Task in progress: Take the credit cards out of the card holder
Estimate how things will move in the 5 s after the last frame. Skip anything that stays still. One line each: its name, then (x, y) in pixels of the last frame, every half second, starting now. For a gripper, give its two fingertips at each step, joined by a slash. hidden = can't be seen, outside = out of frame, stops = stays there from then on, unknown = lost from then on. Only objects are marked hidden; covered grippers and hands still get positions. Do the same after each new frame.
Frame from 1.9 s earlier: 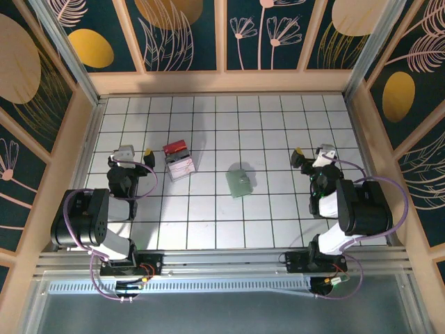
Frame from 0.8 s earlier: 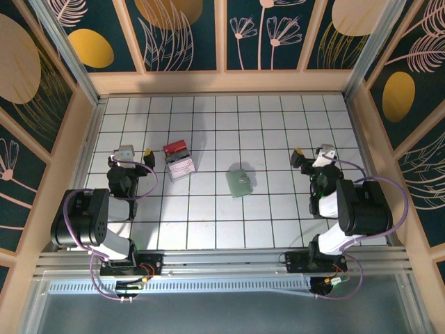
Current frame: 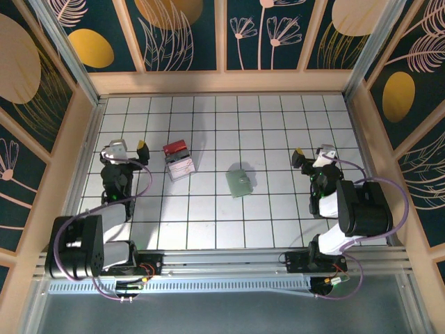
robot's left gripper: (114, 144)/(140, 140) (100, 141)/(124, 130) (127, 140)/(150, 132) (169, 143)/(192, 140) (177, 154)/(198, 148) (175, 155)/(196, 147) (174, 155)/(194, 147) (173, 157)/(194, 148) (181, 156)/(196, 148) (198, 171)/(212, 164) (208, 178)/(219, 170)
robot's right gripper: (300, 149)/(324, 151) (308, 141)/(334, 145) (305, 141)/(330, 147) (296, 145)/(320, 151) (282, 148)/(306, 154) (247, 169)/(266, 170) (234, 178)/(251, 177) (234, 181)/(249, 180) (235, 182)/(245, 182) (235, 182)/(242, 182) (235, 179)/(241, 180)

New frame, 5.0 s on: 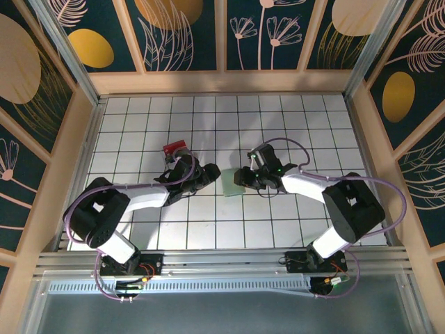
green card holder: (233, 182) (228, 183) (225, 184) (225, 184) (222, 184) (227, 179) (227, 169) (227, 158) (227, 148) (223, 150) (220, 151)
robot's left gripper: (208, 178)/(219, 170) (218, 175)/(224, 170) (208, 171)/(215, 165) (208, 175)/(214, 171) (208, 176)/(215, 171) (201, 170)/(214, 161) (201, 162)/(212, 152) (214, 150)/(223, 141) (221, 147)/(224, 143) (221, 146)/(222, 146) (215, 146)/(216, 146)
robot's right gripper: (234, 179)/(241, 180) (228, 174)/(234, 176) (230, 176)/(237, 177) (227, 185)/(235, 186) (229, 187)/(229, 187) (231, 180)/(231, 180) (236, 156)/(236, 156) (235, 151)/(235, 151) (234, 153)/(234, 153) (235, 157)/(235, 157) (244, 149)/(250, 151)

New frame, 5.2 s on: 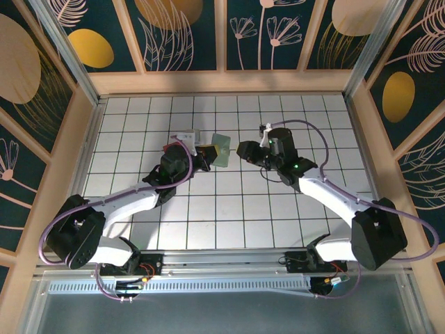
green card holder: (220, 150) (220, 151) (220, 151) (220, 151) (218, 150) (217, 148) (217, 146) (224, 146) (229, 145) (233, 145) (237, 144)
robot's left gripper: (215, 145)/(216, 146) (216, 147)/(217, 147) (217, 147)/(218, 147) (217, 147)/(218, 147) (216, 147)/(217, 147) (213, 144)/(214, 144) (213, 143)/(214, 143) (220, 141)/(221, 142) (224, 141)/(225, 141) (228, 140)/(229, 140) (231, 139)/(232, 139)
robot's right gripper: (237, 147)/(242, 148) (229, 150)/(234, 151) (223, 148)/(229, 150) (221, 148)/(227, 150) (223, 149)/(224, 149) (227, 152)/(228, 152) (233, 150)/(245, 153) (231, 151)/(242, 149) (241, 152)/(247, 151) (243, 151)/(245, 149) (244, 150)/(244, 149)

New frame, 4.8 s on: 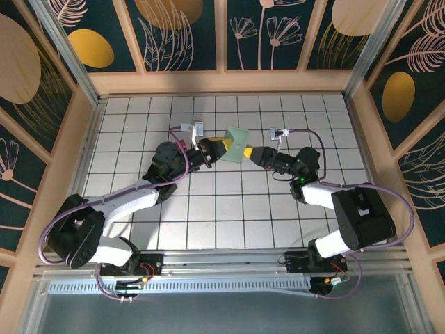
green card holder: (235, 145) (239, 143) (237, 142) (236, 142) (241, 145) (245, 149) (246, 151) (246, 152) (243, 152) (240, 151) (239, 151)
robot's left gripper: (230, 140)/(230, 140) (234, 138)/(234, 138) (235, 139)/(240, 143) (232, 142)/(242, 146) (231, 146)/(243, 149) (233, 152)/(245, 155) (233, 155)/(246, 158) (235, 157)/(248, 161) (237, 161)/(245, 162) (240, 161)/(242, 161) (242, 161)/(243, 161)
robot's right gripper: (244, 150)/(244, 149) (245, 149)/(245, 148) (240, 148)/(240, 148) (244, 146)/(245, 146) (249, 147)/(250, 147) (250, 152)/(251, 152) (250, 151)/(251, 151) (251, 155)/(252, 155) (251, 154)/(252, 154) (250, 152)/(251, 153) (250, 148)/(253, 148)

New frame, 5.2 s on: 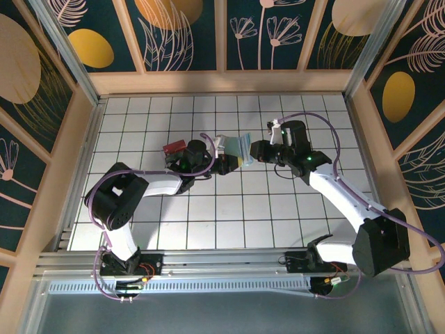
green card holder: (239, 150) (240, 150) (240, 152) (241, 152) (240, 152) (240, 151) (243, 149) (247, 148) stops
robot's left gripper: (243, 160)/(243, 160) (243, 160)/(244, 160) (241, 157)/(249, 158) (241, 154)/(249, 155) (240, 153)/(250, 155) (240, 151)/(248, 153) (241, 150)/(242, 150) (238, 149)/(239, 149) (236, 151)/(236, 151) stops
robot's right gripper: (250, 147)/(253, 147) (251, 146)/(251, 146) (250, 151)/(250, 151) (251, 149)/(251, 149) (251, 148)/(251, 148) (251, 148)/(251, 148) (253, 146)/(253, 146) (251, 145)/(263, 146) (256, 144)/(273, 145) (259, 146)/(276, 147) (253, 151)/(267, 148)

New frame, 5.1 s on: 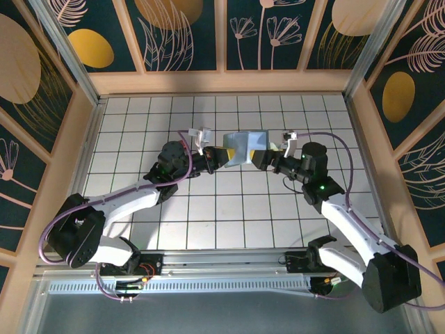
robot's right gripper: (251, 152)/(265, 149) (243, 150)/(260, 146) (246, 148)/(253, 146) (247, 145)/(249, 145) (247, 145)/(249, 144) (245, 146)/(252, 144) (238, 150)/(251, 146) (239, 150)/(252, 147) (246, 148)/(249, 147) (245, 148)/(248, 147) (257, 152)/(267, 152)

